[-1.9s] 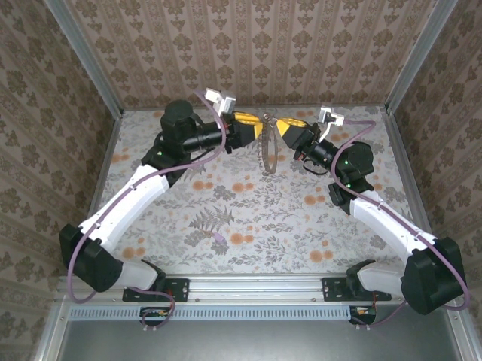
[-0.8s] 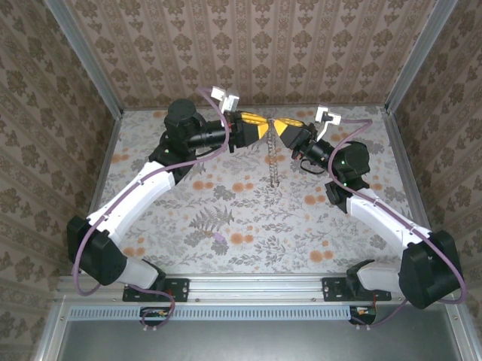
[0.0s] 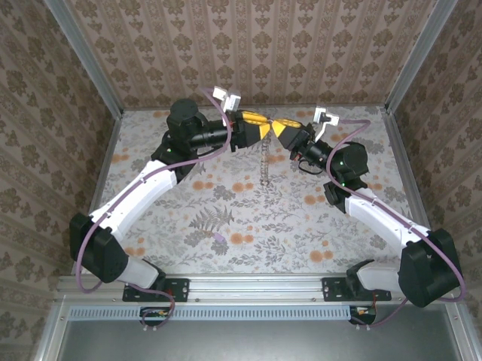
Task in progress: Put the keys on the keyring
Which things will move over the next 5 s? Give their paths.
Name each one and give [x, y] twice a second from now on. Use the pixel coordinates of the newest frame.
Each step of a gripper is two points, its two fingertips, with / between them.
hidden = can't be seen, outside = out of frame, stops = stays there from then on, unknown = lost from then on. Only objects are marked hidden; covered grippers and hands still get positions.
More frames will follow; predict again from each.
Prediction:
metal keyring holder plate: [265, 155] [263, 152] [267, 156] [270, 164] [266, 172] [266, 174] [267, 175] [267, 178] [269, 165] [271, 152] [270, 145]
robot's left gripper: [266, 121]/[269, 127] [267, 122]/[269, 126] [270, 126]/[270, 126] [268, 136]/[268, 136] [265, 149]/[265, 149] [266, 150]/[266, 150] [267, 150]/[267, 150] [267, 150]/[267, 150] [249, 127]/[252, 132] [256, 121]/[259, 126] [264, 121]/[266, 125]
robot's right gripper: [274, 122]/[274, 122] [274, 122]/[274, 122] [274, 122]/[274, 122] [287, 128]/[291, 124] [279, 146]/[281, 142] [272, 150]/[273, 147] [271, 151]/[272, 148] [269, 151]/[269, 150] [273, 140]/[273, 140] [279, 124]/[279, 124] [276, 121]/[276, 121]

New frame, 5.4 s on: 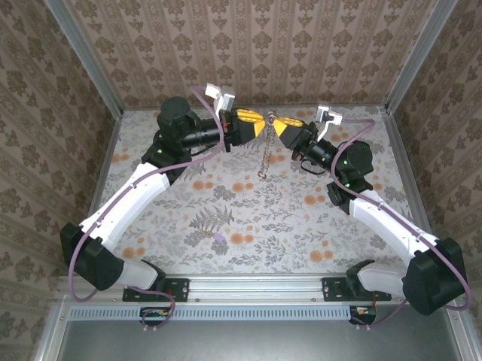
metal keyring holder plate: [267, 146] [266, 147] [268, 146] [269, 156] [268, 198] [273, 209] stops
robot's left gripper: [262, 119]/[264, 124] [267, 122]/[268, 126] [271, 122]/[272, 124] [273, 123]/[273, 123] [272, 129]/[272, 129] [255, 134]/[259, 138] [268, 161]/[276, 165] [291, 186]/[299, 190] [289, 192]/[296, 195] stops
robot's right gripper: [275, 121]/[276, 121] [275, 122]/[275, 122] [275, 122]/[275, 122] [275, 122]/[275, 122] [287, 125]/[288, 123] [282, 157]/[290, 158] [305, 165]/[315, 172] [326, 168]/[334, 178] stops

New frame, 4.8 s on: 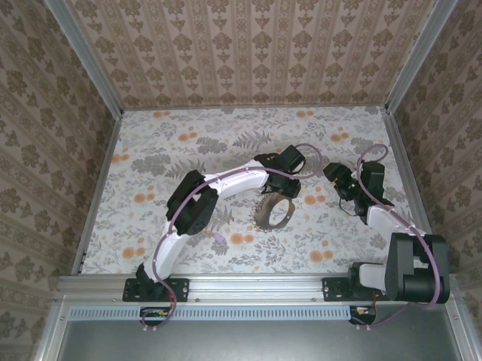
metal keyring holder plate: [273, 209] [273, 209] [263, 205] [261, 183] [259, 160] [257, 159] [258, 157] [260, 157] stops
robot's left gripper: [289, 191]/[294, 193] [289, 195]/[291, 196] [284, 194]/[284, 195] [265, 151]/[265, 152] [258, 140]/[258, 140] [259, 138]/[259, 138] [261, 136]/[261, 136] stops
robot's right gripper: [325, 168]/[332, 179] [325, 167]/[332, 178] [322, 166]/[328, 175] [300, 156]/[304, 158] [281, 143]/[283, 143] [271, 141]/[272, 139] [268, 138]/[269, 137] [267, 139]/[268, 137] [267, 138]/[267, 137] [265, 140]/[266, 138] [272, 141]/[273, 140]

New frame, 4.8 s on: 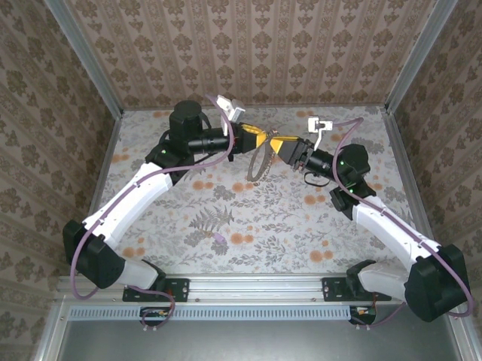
robot's left gripper: [264, 136]/[264, 136] [265, 136]/[265, 136] [265, 136]/[265, 136] [265, 135]/[265, 135] [259, 129]/[265, 138] [253, 123]/[259, 133] [259, 130]/[261, 136] [264, 133]/[266, 138] [267, 135]/[268, 139] [269, 135]/[269, 135] [267, 141]/[268, 141]
robot's right gripper: [271, 141]/[273, 140] [269, 141]/[270, 140] [268, 139]/[269, 138] [270, 138]/[270, 138] [271, 137]/[271, 137] [273, 137]/[273, 137] [274, 135]/[274, 135] [274, 135]/[274, 135] [273, 135]/[273, 135] [274, 134]/[274, 134] [289, 134]/[293, 130]

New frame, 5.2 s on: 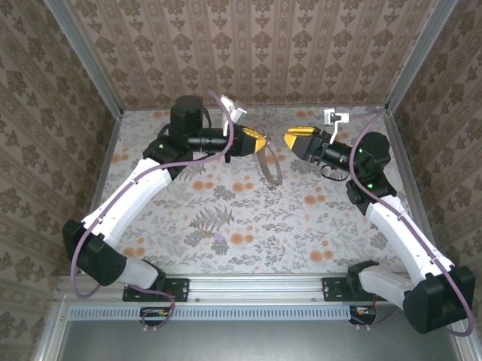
metal keyring holder plate: [269, 160] [266, 168] [269, 175] [263, 173] [268, 150] [270, 142] [269, 146] stops
robot's left gripper: [265, 142]/[265, 142] [264, 152]/[264, 152] [264, 153]/[264, 153] [258, 139]/[261, 147] [249, 126]/[255, 134] [257, 121]/[261, 126] [261, 119]/[264, 123] [266, 122]/[269, 125] [268, 122]/[269, 124] stops
robot's right gripper: [285, 136]/[289, 132] [272, 145]/[273, 141] [267, 149]/[267, 147] [268, 145]/[268, 145] [274, 127]/[274, 126] [277, 119]/[277, 119] [277, 118]/[277, 118] [275, 119]/[275, 119] stops

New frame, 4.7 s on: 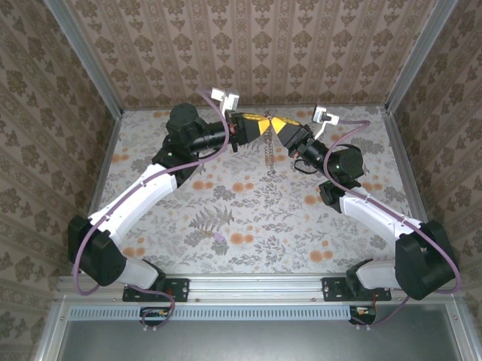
metal keyring holder plate: [270, 144] [269, 152] [268, 161] [267, 170] [265, 175] [264, 180] [266, 166] [268, 152] [272, 150] [271, 151] [262, 150]
robot's left gripper: [269, 123]/[269, 123] [271, 132]/[271, 132] [264, 143]/[264, 143] [264, 155]/[264, 155] [264, 155]/[264, 155] [263, 155]/[263, 155] [256, 138]/[259, 148] [246, 125]/[252, 133] [256, 122]/[259, 128] [260, 121]/[263, 127] [262, 120]/[265, 126]
robot's right gripper: [273, 120]/[273, 120] [285, 121]/[287, 118] [287, 139]/[290, 136] [277, 150]/[279, 146] [270, 155]/[271, 151] [268, 153]/[268, 153] [269, 148]/[269, 147] [279, 130]/[279, 130] [278, 120]/[279, 119] [273, 122]/[273, 122] [271, 124]/[271, 124]

